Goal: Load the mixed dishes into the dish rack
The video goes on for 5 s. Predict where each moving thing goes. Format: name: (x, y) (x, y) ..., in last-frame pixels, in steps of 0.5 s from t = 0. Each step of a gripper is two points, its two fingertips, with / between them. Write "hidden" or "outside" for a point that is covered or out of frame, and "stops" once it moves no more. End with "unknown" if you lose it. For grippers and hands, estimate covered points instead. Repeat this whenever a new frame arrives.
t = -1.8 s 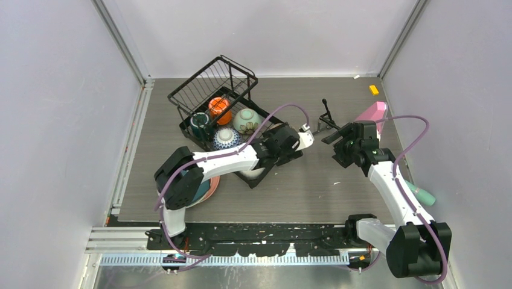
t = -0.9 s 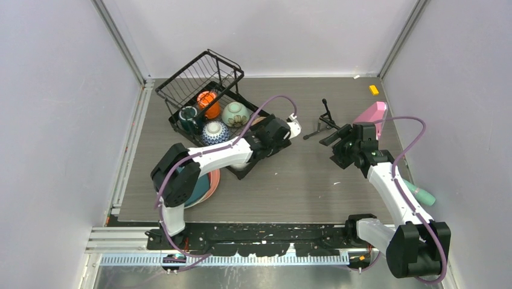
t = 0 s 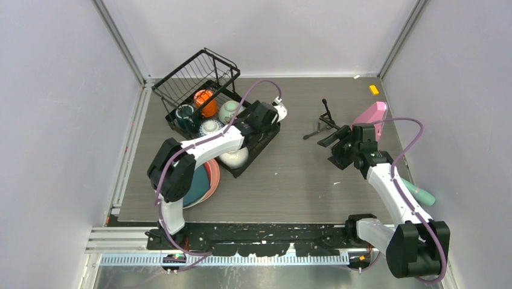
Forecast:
black wire dish rack: (215, 114) (215, 114) (215, 114) (215, 114) (221, 118) (234, 126) (242, 132) stops
orange mug: (205, 102) (205, 102) (205, 102) (205, 102) (211, 104) (226, 110) (234, 114) stops
dark green mug: (186, 116) (186, 116) (186, 116) (186, 116) (191, 117) (204, 121) (211, 124) stops
pale green bowl: (230, 113) (230, 113) (230, 113) (230, 113) (235, 116) (250, 125) (260, 133) stops
blue and white patterned bowl: (212, 131) (212, 131) (212, 131) (212, 131) (216, 134) (227, 142) (234, 147) stops
brown bowl: (254, 131) (254, 131) (254, 131) (254, 131) (258, 136) (268, 149) (274, 157) stops
white bowl: (234, 153) (234, 153) (234, 153) (234, 153) (237, 157) (244, 168) (248, 175) stops
robot's left gripper: (245, 116)/(257, 130) (248, 124)/(262, 140) (251, 116)/(271, 132) (215, 122)/(240, 134) (191, 137)/(218, 145) (170, 161)/(197, 159) (166, 175)/(192, 167) (160, 180)/(180, 164) (160, 190)/(173, 169) stops
robot's right gripper: (319, 143)/(329, 158) (319, 142)/(328, 157) (307, 138)/(318, 150) (276, 121)/(292, 125) (280, 130)/(295, 132) (296, 154)/(312, 156) (292, 147)/(308, 150) (253, 155)/(262, 154) (209, 181)/(219, 176) (201, 177)/(210, 172) (199, 177)/(208, 173)

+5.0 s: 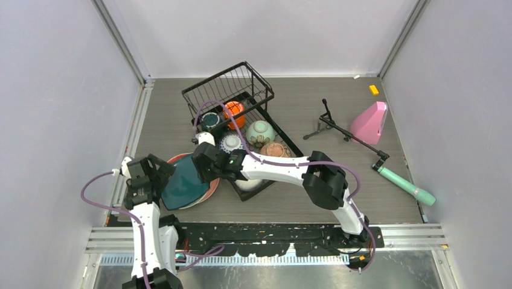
square teal plate: (185, 183) (184, 183) (187, 182) (190, 181) (193, 180) (195, 177) (198, 175) (200, 174) (205, 175) (214, 175) (223, 177)
robot's left gripper: (160, 189)/(172, 168) (162, 186)/(174, 166) (163, 185)/(175, 165) (154, 181)/(168, 161) (152, 187)/(167, 167) (172, 184)/(183, 167) (175, 177)/(184, 162) (177, 174)/(185, 163) (179, 175)/(188, 161) (170, 174)/(182, 157) (164, 178)/(178, 160)
robot's right gripper: (200, 177)/(209, 172) (196, 178)/(206, 175) (201, 176)/(205, 176) (206, 176)/(206, 176) (217, 172)/(218, 172) (223, 170)/(223, 170) (221, 168)/(223, 168) (214, 172)/(219, 173) (217, 171)/(220, 171) (229, 169)/(231, 168) (235, 172)/(238, 171)

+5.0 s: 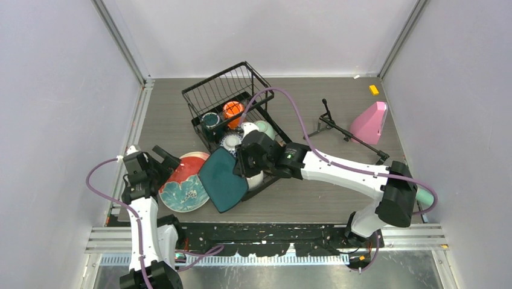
square teal plate: (223, 180) (224, 150) (221, 116) (215, 90) (211, 89) (207, 92) stops
robot's left gripper: (165, 177)/(179, 160) (154, 180)/(169, 161) (150, 184)/(165, 164) (150, 186)/(165, 166) (151, 186)/(166, 166) (152, 188)/(166, 168) (152, 190)/(166, 170) (148, 192)/(162, 172) (146, 193)/(160, 172) (150, 194)/(163, 173) (154, 194)/(167, 173)
robot's right gripper: (234, 172)/(237, 171) (235, 157)/(238, 156) (241, 98)/(244, 97) (221, 82)/(224, 81) (216, 78)/(219, 76) (206, 84)/(209, 82) (197, 91)/(211, 84) (204, 82)/(224, 72) (227, 135)/(243, 126) (215, 177)/(227, 171) (207, 181)/(219, 178)

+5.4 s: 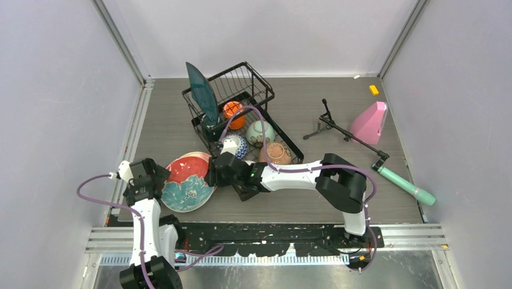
red plate with teal flower: (187, 184) (187, 183) (187, 183) (191, 184) (204, 183) (226, 171) (252, 151) (260, 109) (256, 85) (243, 81) (229, 77)
robot's left gripper: (150, 195)/(163, 174) (156, 193)/(167, 172) (159, 192)/(170, 172) (151, 186)/(164, 166) (149, 180)/(164, 161) (152, 182)/(167, 163) (153, 184)/(168, 164) (157, 186)/(171, 166) stops
robot's right gripper: (205, 179)/(215, 177) (203, 178)/(211, 177) (206, 174)/(206, 175) (209, 175)/(210, 175) (223, 173)/(224, 173) (245, 166)/(246, 166) (276, 143)/(277, 143) (290, 96)/(292, 96) (267, 68)/(269, 68) (232, 71)/(234, 70) (233, 64)/(235, 63)

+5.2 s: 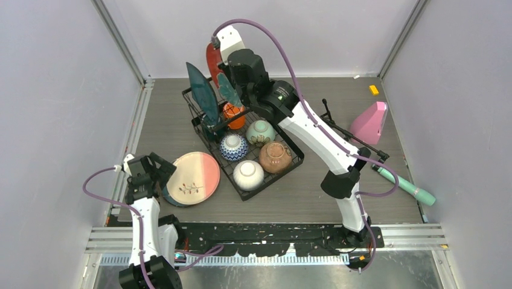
red plate with teal flower: (225, 76) hidden hidden (218, 85) stops
robot's left gripper: (159, 186)/(172, 167) (159, 187)/(172, 168) (160, 186)/(173, 167) (161, 185)/(173, 166) (161, 183)/(173, 164) (157, 176)/(170, 157) (154, 174)/(169, 157) (154, 168)/(169, 152) (165, 164)/(179, 150) (170, 159)/(183, 146) (170, 157)/(182, 145)
robot's right gripper: (235, 64)/(237, 63) (224, 77)/(225, 76) (213, 83)/(224, 79) (210, 79)/(225, 72) (235, 111)/(250, 105) (218, 180)/(229, 175) (208, 182)/(219, 181) (208, 184)/(220, 185) (204, 181)/(216, 182) (201, 180)/(212, 182) (209, 176)/(212, 176)

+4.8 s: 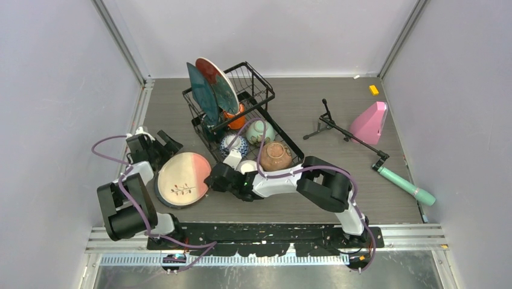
cream and pink plate: (184, 179) (191, 177) (196, 175) (196, 178) (198, 179) (204, 180) (206, 180) (205, 177) (205, 176) (224, 165) (251, 151)
robot's left gripper: (170, 157)/(182, 145) (170, 159)/(183, 146) (175, 158)/(187, 147) (183, 159)/(189, 151) (178, 162)/(189, 150) (175, 170)/(187, 157) (181, 185)/(191, 170) (182, 182)/(190, 170) (183, 179)/(191, 167) (183, 180)/(193, 165) (173, 172)/(186, 157)
robot's right gripper: (208, 180)/(210, 180) (211, 172)/(214, 172) (219, 169)/(222, 169) (219, 169)/(221, 170) (220, 169)/(223, 169) (227, 168)/(229, 168) (227, 167)/(230, 168) (225, 168)/(228, 168) (219, 169)/(223, 170) (221, 170)/(224, 170) (243, 164)/(246, 164)

